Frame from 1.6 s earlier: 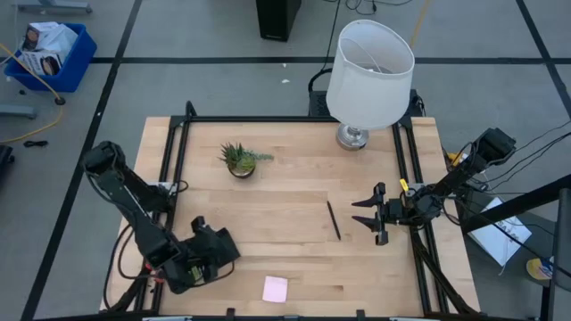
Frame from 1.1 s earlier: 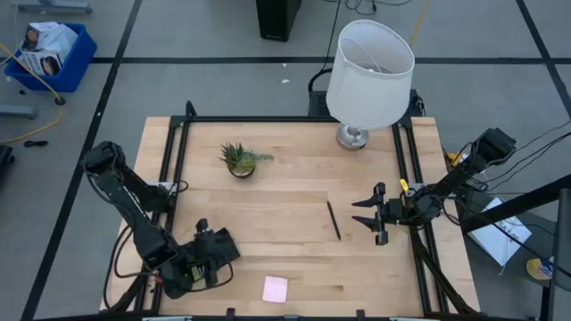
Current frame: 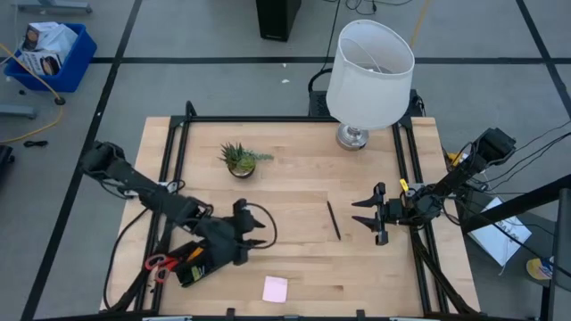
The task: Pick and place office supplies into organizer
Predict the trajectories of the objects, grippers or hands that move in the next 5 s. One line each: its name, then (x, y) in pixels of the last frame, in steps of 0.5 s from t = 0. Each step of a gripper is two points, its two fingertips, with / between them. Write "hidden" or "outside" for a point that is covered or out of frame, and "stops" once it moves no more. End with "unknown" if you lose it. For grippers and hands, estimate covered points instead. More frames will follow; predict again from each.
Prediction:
black pen: (334, 220) (334, 220) (334, 220) (334, 220) (334, 220) (334, 220) (334, 220) (334, 220) (334, 220) (337, 218) (316, 219)
robot's left gripper: (266, 227)/(266, 241) (239, 216)/(233, 233) (223, 225)/(215, 243) (195, 247)/(180, 261) (211, 229)/(201, 244) (201, 241)/(189, 254) (199, 248)/(186, 259) stops
robot's right gripper: (352, 217)/(352, 205) (352, 217)/(352, 205) (354, 214)/(353, 203) (356, 201)/(355, 193) (336, 209)/(338, 201) (319, 210)/(323, 206) (329, 203)/(335, 200) (329, 210)/(334, 206) (328, 211)/(334, 206) (330, 209)/(331, 208) (316, 207)/(317, 206)

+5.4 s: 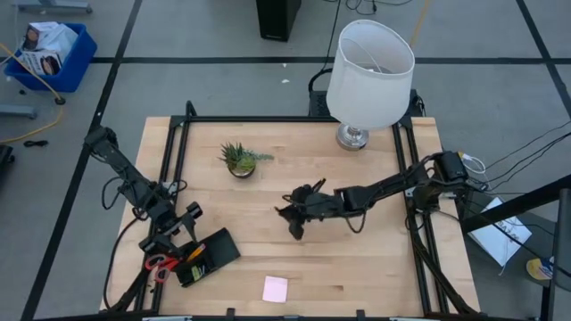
black pen: (286, 218) (276, 227) (276, 231) (272, 227) (269, 224) stops
robot's left gripper: (197, 244)/(183, 255) (194, 244)/(180, 256) (207, 221)/(196, 234) (225, 200)/(221, 213) (251, 199)/(251, 214) (262, 210)/(261, 225) (264, 210)/(263, 225) (266, 209)/(265, 224) (275, 211)/(274, 226) (275, 213)/(275, 222) (274, 218)/(274, 219)
robot's right gripper: (280, 212)/(281, 211) (269, 224)/(269, 222) (269, 227)/(269, 225) (265, 228)/(265, 226) (263, 220)/(264, 218) stops

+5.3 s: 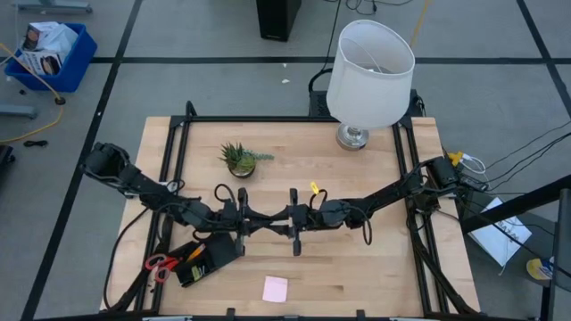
black pen: (268, 224) (263, 235) (265, 249) (270, 256) (273, 259) (272, 259) (269, 259) (261, 254) (255, 239) (253, 223) (253, 218)
robot's left gripper: (273, 220)/(273, 222) (270, 223)/(270, 227) (264, 230)/(264, 231) (252, 222)/(253, 228) (246, 213)/(248, 231) (246, 213)/(248, 232) (246, 214)/(248, 232) (246, 211)/(249, 229) (245, 211)/(244, 230) (238, 216)/(236, 237) (245, 209)/(246, 229)
robot's right gripper: (263, 223)/(264, 218) (265, 235)/(264, 225) (290, 243)/(288, 234) (290, 254)/(288, 245) (285, 253)/(282, 245) (284, 258)/(281, 252) (282, 255)/(281, 253) (271, 253)/(270, 251) (267, 238)/(267, 236) (266, 223)/(265, 221) (265, 215)/(264, 213)

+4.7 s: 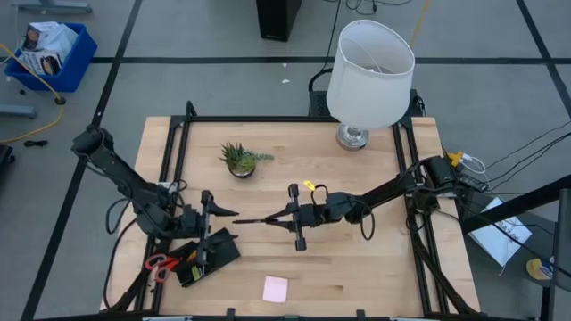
robot's left gripper: (239, 214)/(238, 235) (247, 208)/(248, 224) (247, 212)/(247, 220) (247, 214)/(247, 217) (247, 217)/(248, 220) (247, 217)/(248, 220) (247, 217)/(248, 220) (248, 218)/(248, 221) (248, 220)/(248, 223) stops

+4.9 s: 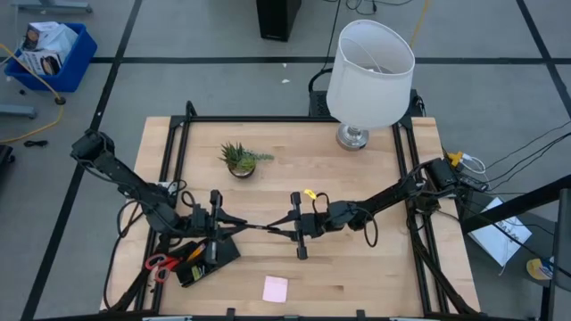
black pen: (259, 226) (262, 234) (265, 241) (266, 241) (266, 241) (265, 241) (262, 242) (259, 244) stops
robot's right gripper: (268, 231)/(267, 227) (268, 231)/(267, 226) (268, 230)/(267, 227) (278, 248)/(277, 244) (279, 242)/(277, 230) (279, 241)/(277, 231) (278, 234)/(278, 233) (271, 236)/(270, 234) (271, 245)/(270, 242) stops

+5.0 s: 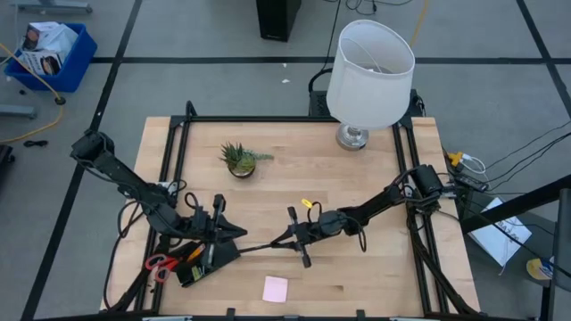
black pen: (259, 248) (259, 248) (259, 247) (257, 246) (252, 244) (247, 243) (239, 233) (232, 226) (229, 229) (225, 231) (222, 234)
robot's left gripper: (248, 232)/(247, 232) (247, 233)/(247, 233) (247, 233)/(247, 233) (239, 209)/(240, 216) (224, 206)/(226, 221) (210, 213)/(210, 225) (216, 232)/(214, 245) (230, 220)/(228, 233) (231, 221)/(231, 224) (229, 228)/(229, 231) (212, 233)/(212, 236)
robot's right gripper: (271, 246)/(271, 244) (271, 246)/(271, 244) (271, 246)/(271, 244) (271, 245)/(270, 243) (269, 235)/(269, 233) (260, 242)/(260, 240) (255, 229)/(255, 226) (250, 225)/(250, 223) (250, 225)/(250, 223) (251, 239)/(250, 231) (265, 254)/(264, 247)

